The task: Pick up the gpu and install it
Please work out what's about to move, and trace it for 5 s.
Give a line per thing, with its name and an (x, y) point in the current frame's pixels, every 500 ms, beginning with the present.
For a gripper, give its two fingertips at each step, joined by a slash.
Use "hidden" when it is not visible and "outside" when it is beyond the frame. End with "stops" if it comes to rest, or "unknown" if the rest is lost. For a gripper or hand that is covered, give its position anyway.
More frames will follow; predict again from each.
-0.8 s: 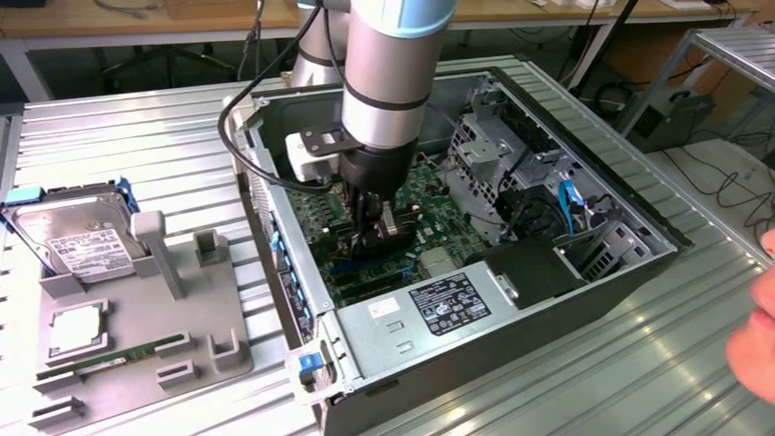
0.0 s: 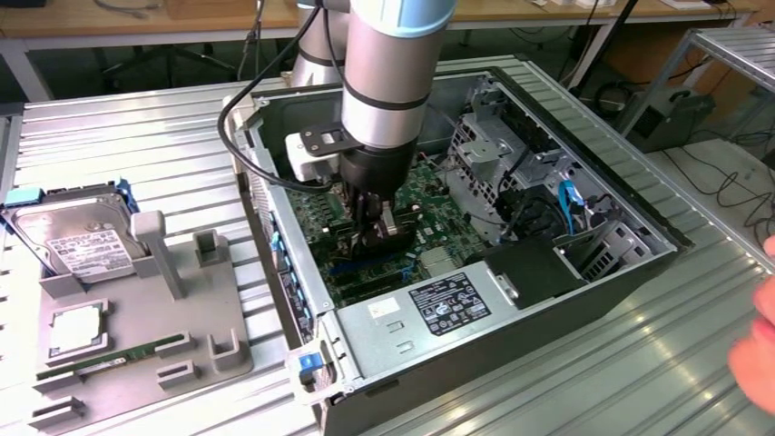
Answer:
gripper: (359, 236)/(364, 246) (359, 237)/(364, 247) (359, 237)/(364, 247) (357, 232)/(366, 251) (359, 225)/(367, 243) (360, 217)/(369, 235) (365, 215)/(370, 225) (376, 215)/(376, 215) (382, 212)/(382, 213) stops

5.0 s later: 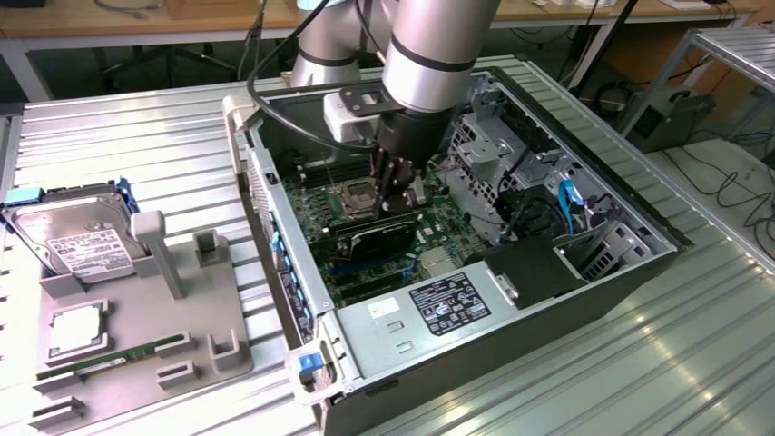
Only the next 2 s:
gripper: (382, 212)/(382, 213) (376, 214)/(377, 214) (367, 216)/(367, 217) (356, 221)/(356, 221) (351, 225)/(351, 226)

